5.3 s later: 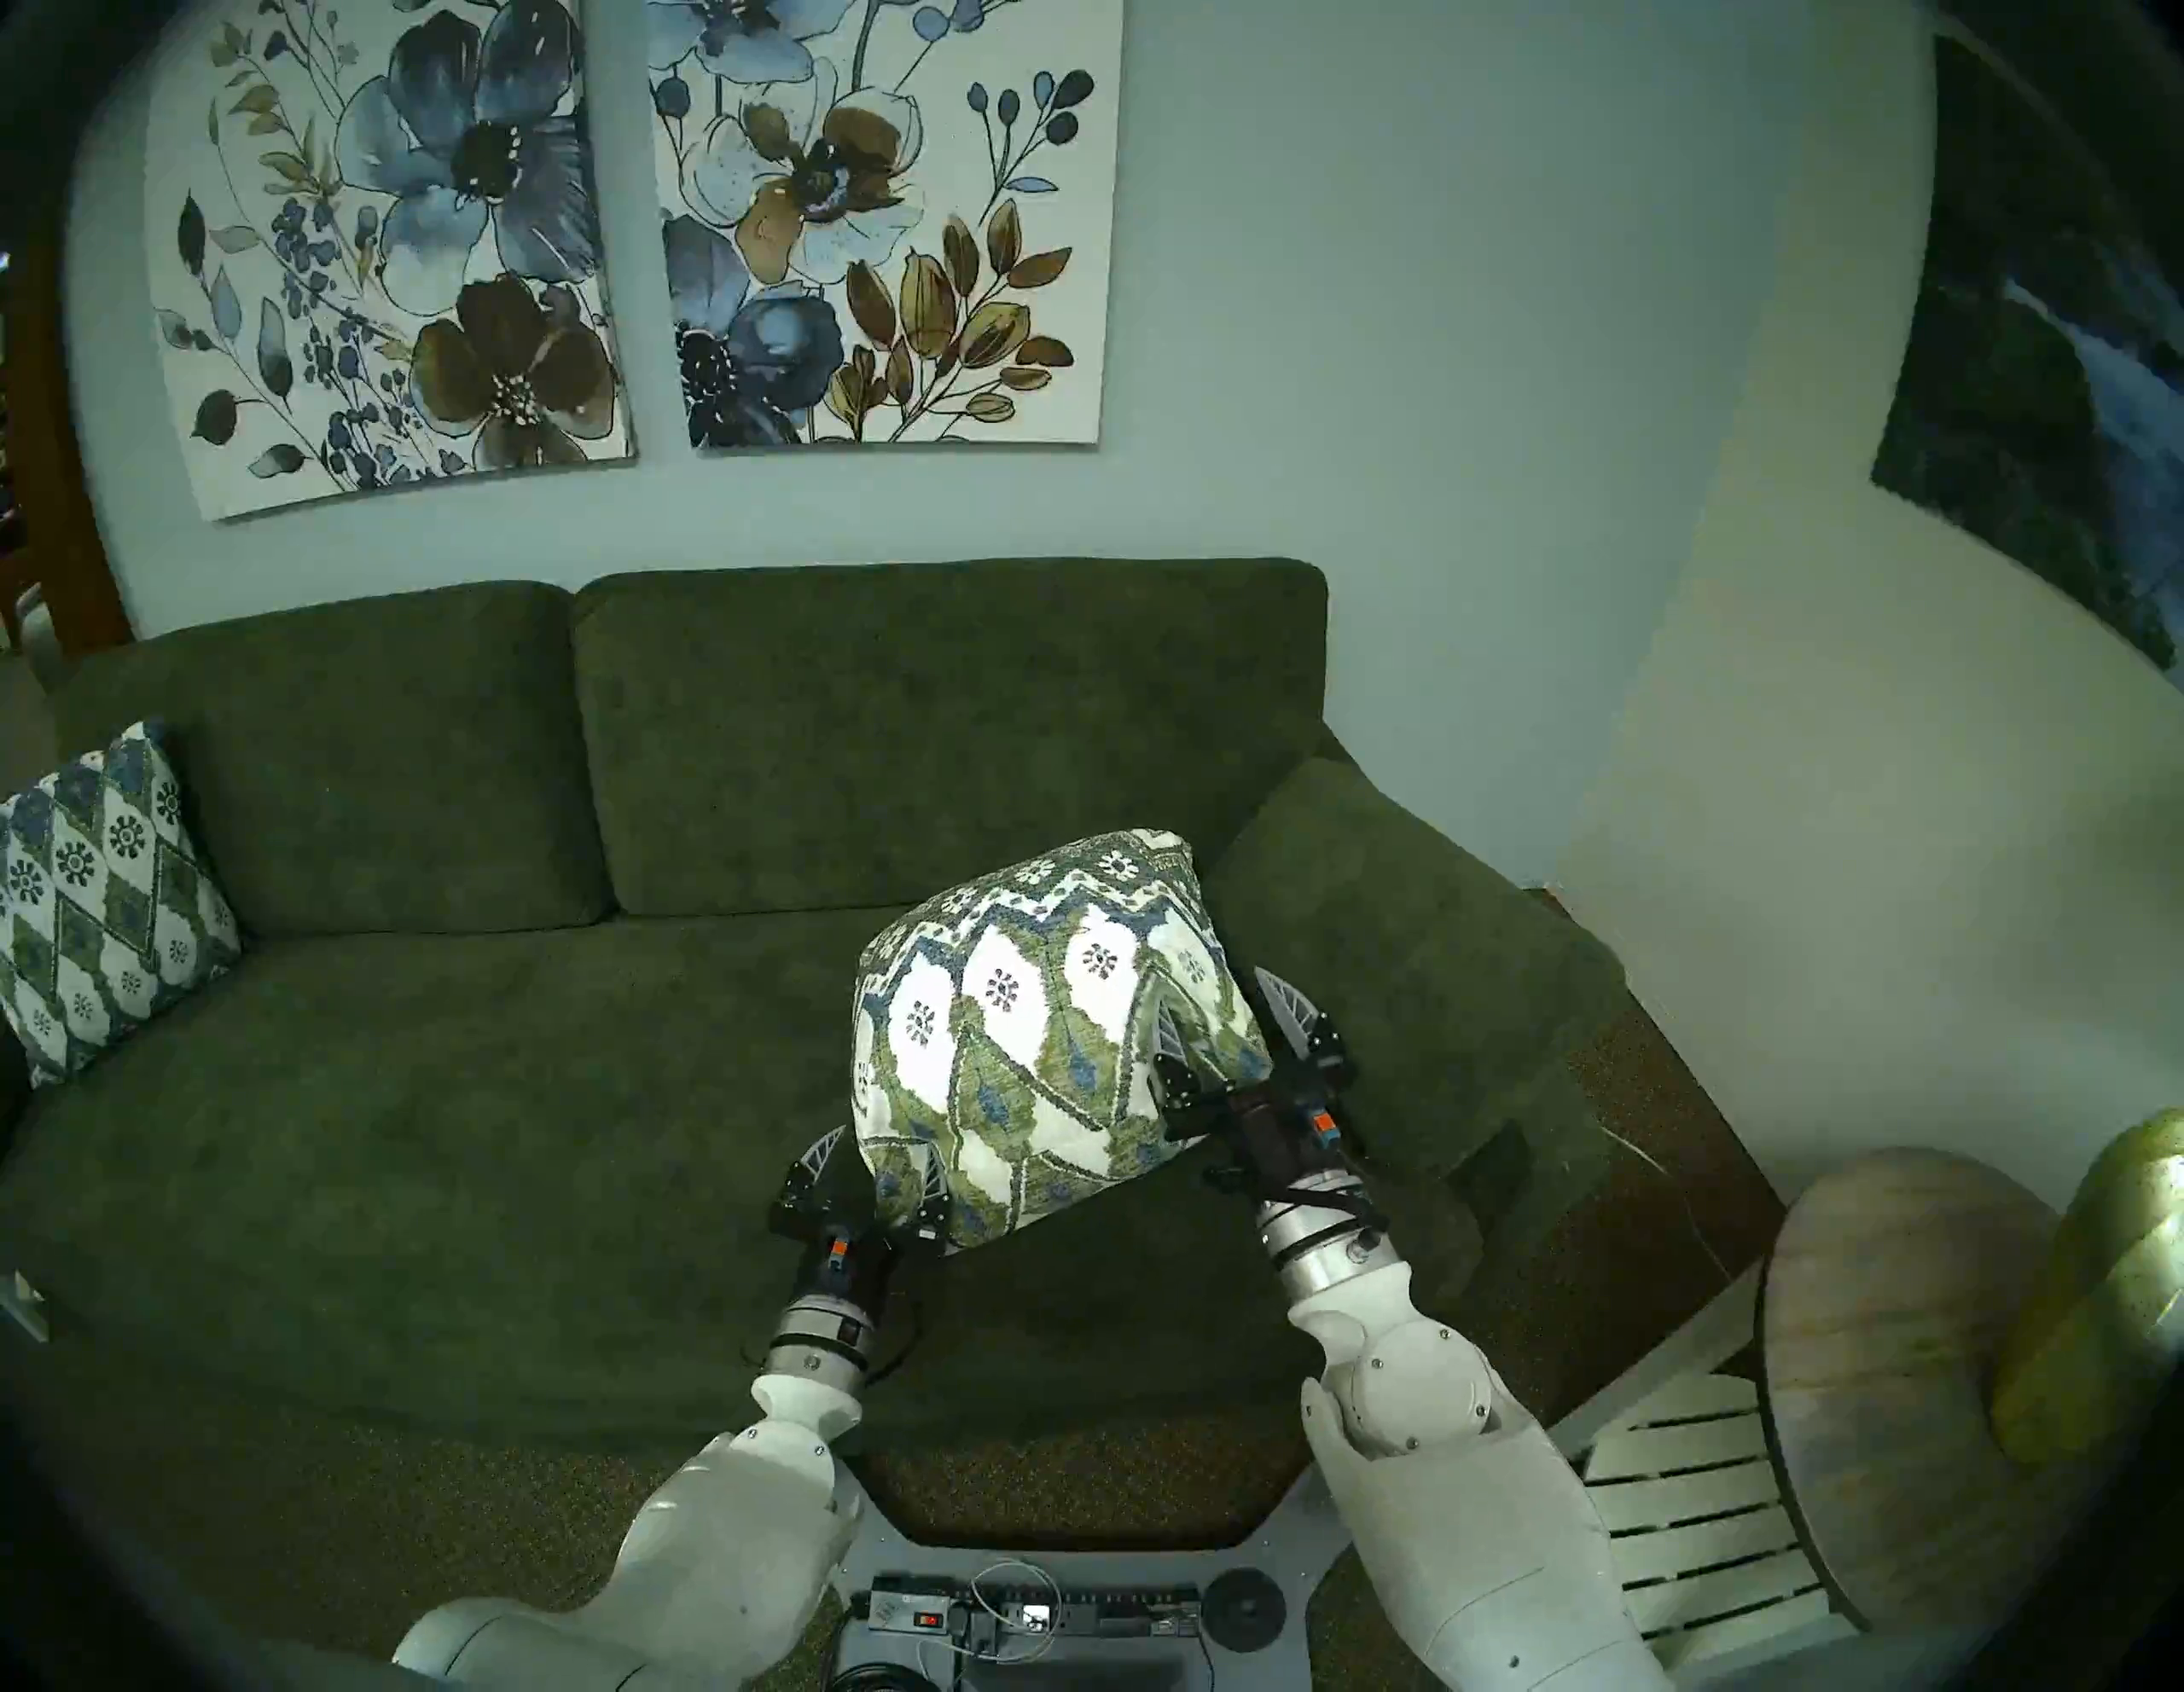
green and white patterned cushion: [1048, 1034] [1068, 1054] [1069, 1060] [1073, 1085] stops
robot's left gripper: [827, 1166]/[914, 1183] [861, 1151]/[947, 1171] [851, 1161]/[937, 1182] [798, 1227]/[884, 1248] [804, 1209]/[893, 1231] [870, 1208]/[961, 1236] [845, 1193]/[939, 1226] [791, 1167]/[890, 1200] [708, 979]/[820, 1010] [762, 844]/[873, 881] [856, 973]/[939, 1014]
robot's right gripper: [1269, 1031]/[1176, 1057] [1271, 875]/[1167, 900] [1197, 1000]/[1111, 1018] [1184, 1121]/[1104, 1135] [1196, 1131]/[1117, 1140] [1200, 1128]/[1122, 1135] [1193, 1118]/[1115, 1126] [1184, 1114]/[1105, 1123] [1178, 1111]/[1099, 1122] [1179, 1109]/[1100, 1119] [1195, 1107]/[1116, 1120]

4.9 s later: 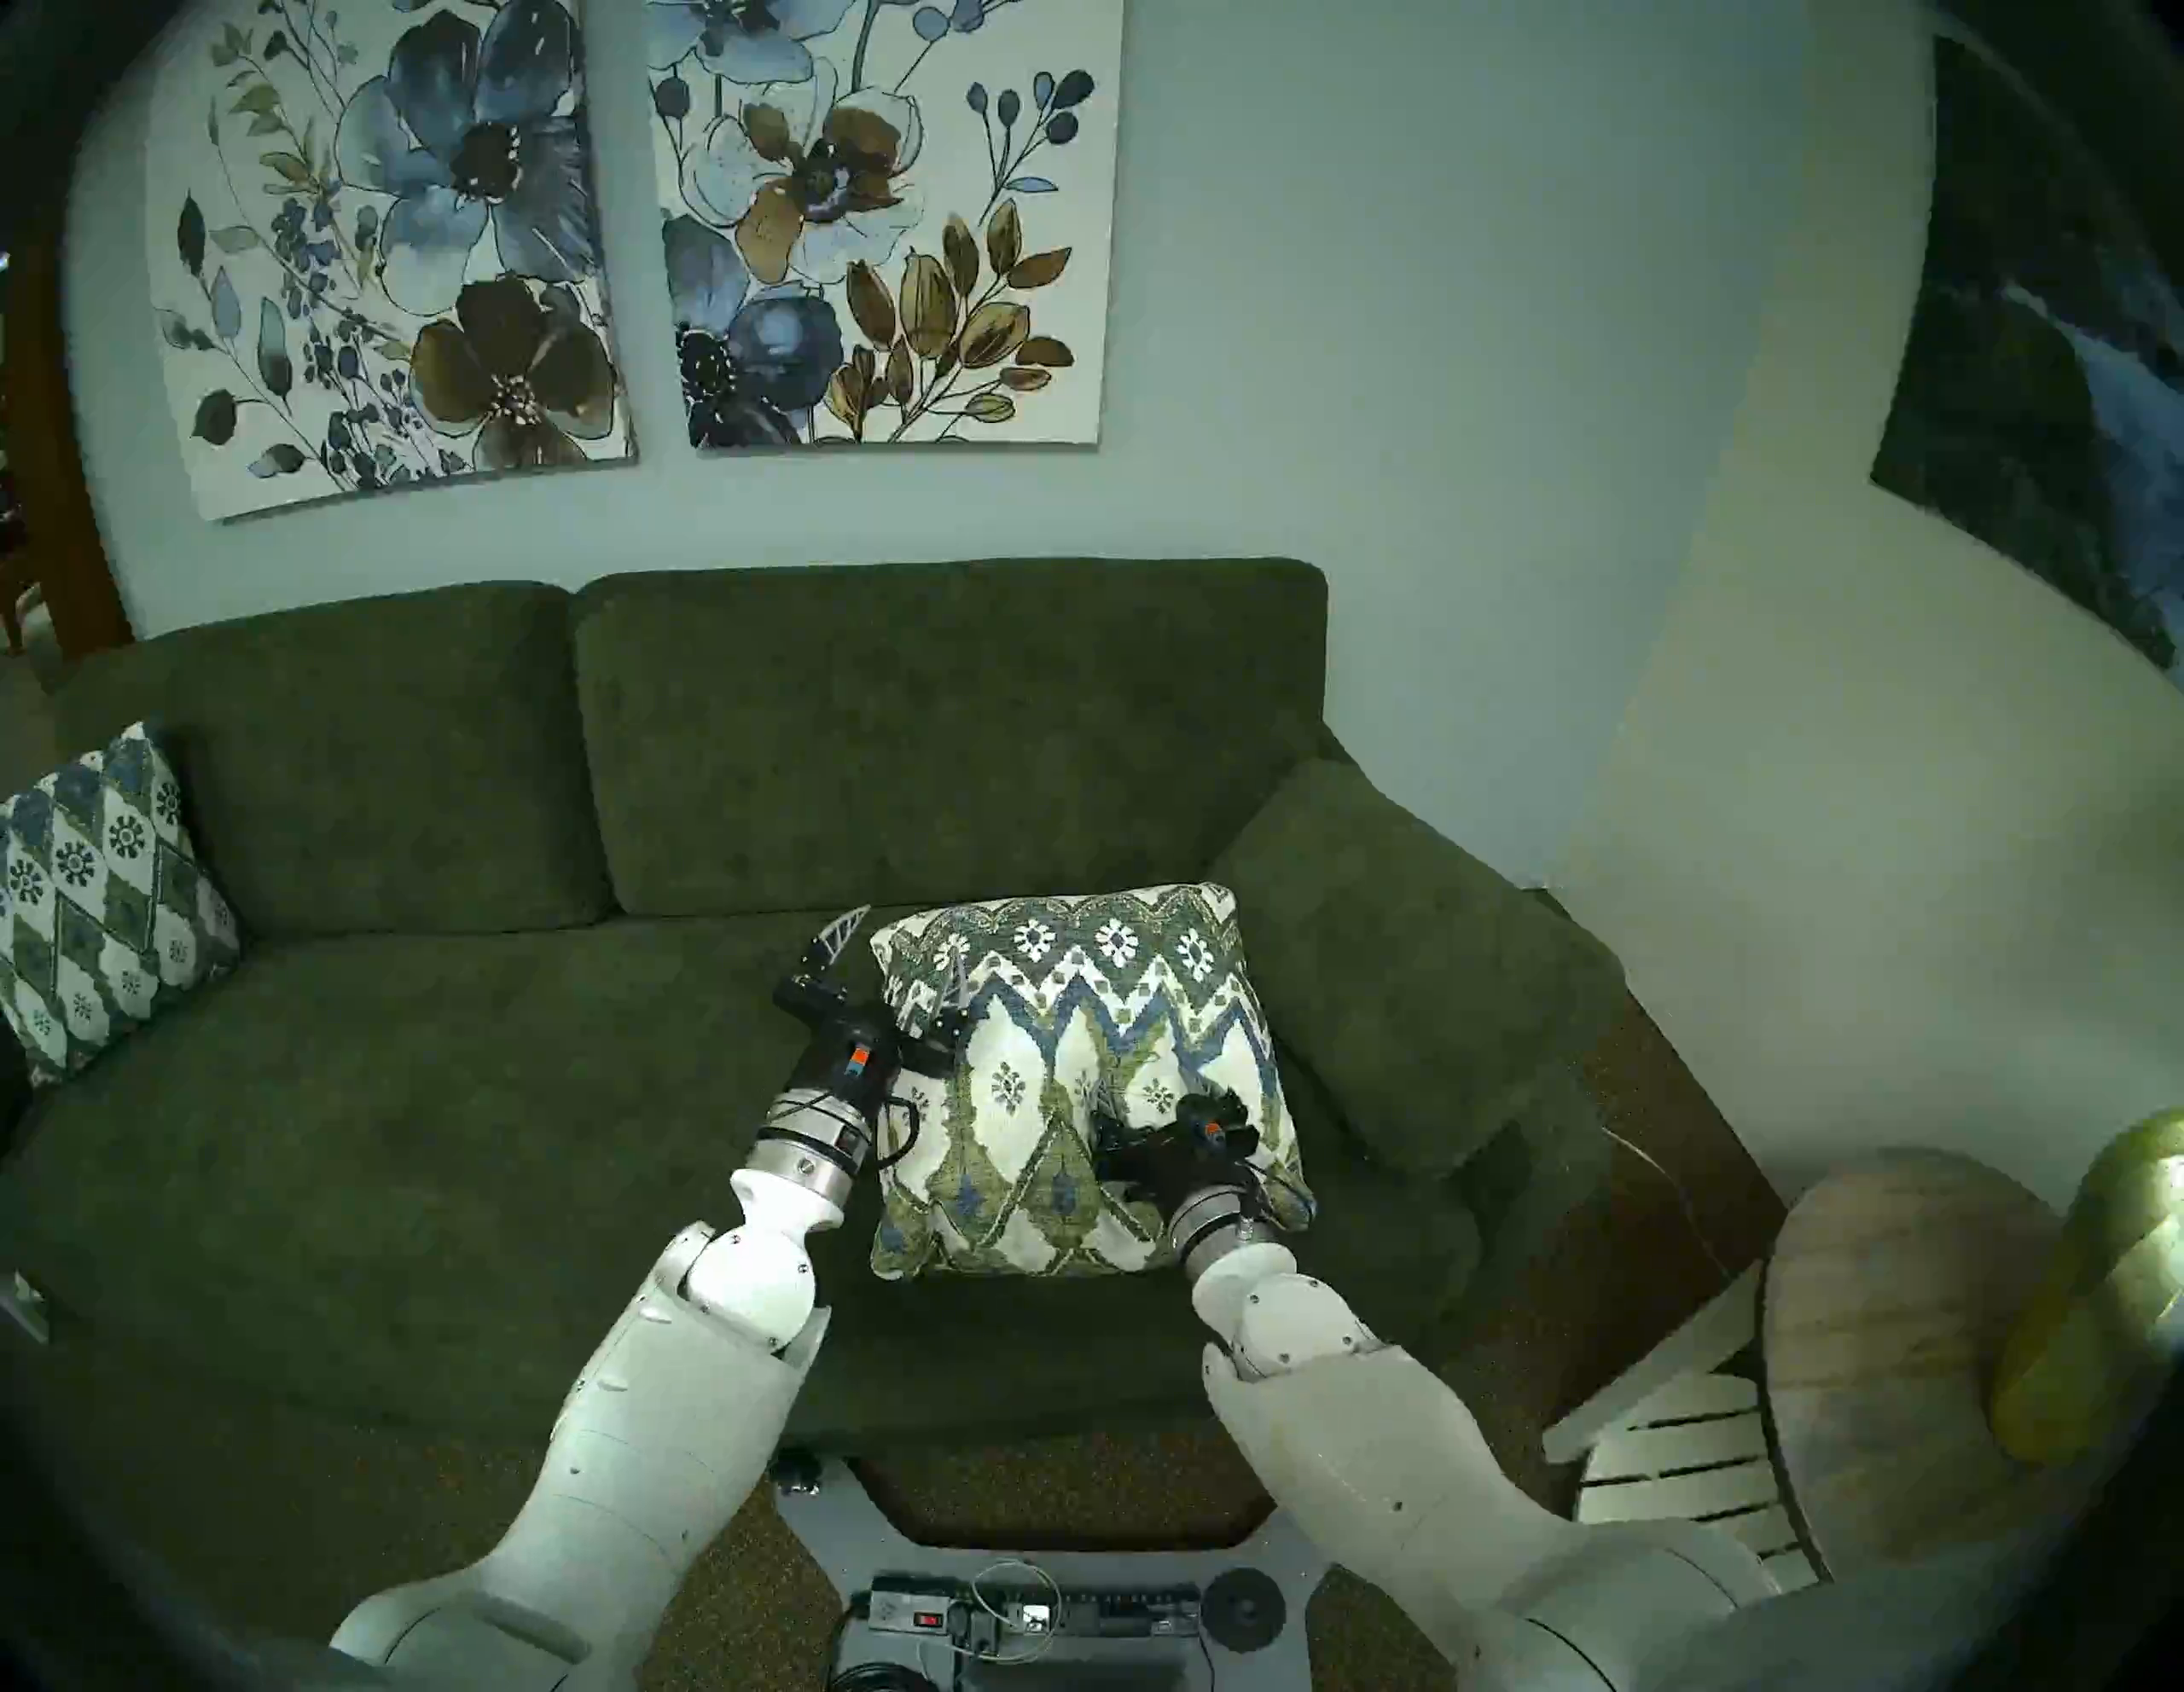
robot's left gripper: [847, 943]/[934, 985] [883, 1053]/[961, 1092] [888, 1059]/[964, 1091] [871, 1070]/[948, 1096] [857, 1102]/[937, 1124] [820, 1157]/[903, 1180] [807, 1194]/[891, 1221] [816, 1145]/[902, 1179] [772, 1029]/[864, 1063] [829, 886]/[927, 927] [841, 962]/[923, 1000]
robot's right gripper: [1191, 1107]/[1113, 1119] [1201, 1119]/[1123, 1135] [1221, 1086]/[1141, 1105] [1254, 856]/[1163, 875] [1202, 836]/[1114, 849] [1197, 1070]/[1118, 1079] [1204, 1081]/[1124, 1085] stops

